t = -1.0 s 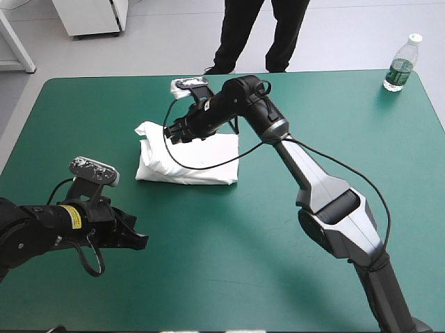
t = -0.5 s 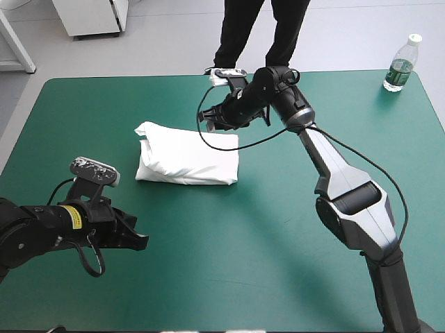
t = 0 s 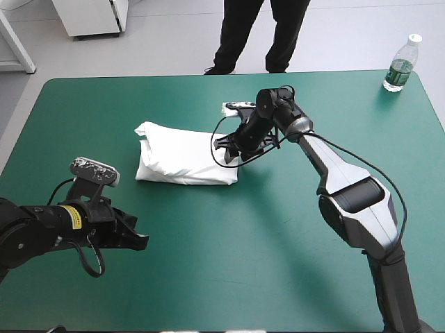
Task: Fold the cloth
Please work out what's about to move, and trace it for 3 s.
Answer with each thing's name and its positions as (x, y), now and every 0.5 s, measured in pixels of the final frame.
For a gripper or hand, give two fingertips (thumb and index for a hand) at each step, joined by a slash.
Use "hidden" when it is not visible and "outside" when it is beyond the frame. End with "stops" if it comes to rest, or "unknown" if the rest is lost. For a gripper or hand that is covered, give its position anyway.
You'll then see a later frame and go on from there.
white folded cloth: (187, 156) (187, 156) (188, 157) (213, 152) (277, 150) (367, 156) (392, 159)
right gripper: (227, 163)/(229, 152) (227, 168)/(229, 157) (231, 170)/(231, 163) (257, 159)/(256, 154) (322, 162)/(322, 157) (418, 172)/(418, 167) (442, 176)/(443, 171)
human hand: outside outside outside outside outside (281, 6)/(275, 14) (393, 18)/(392, 34)

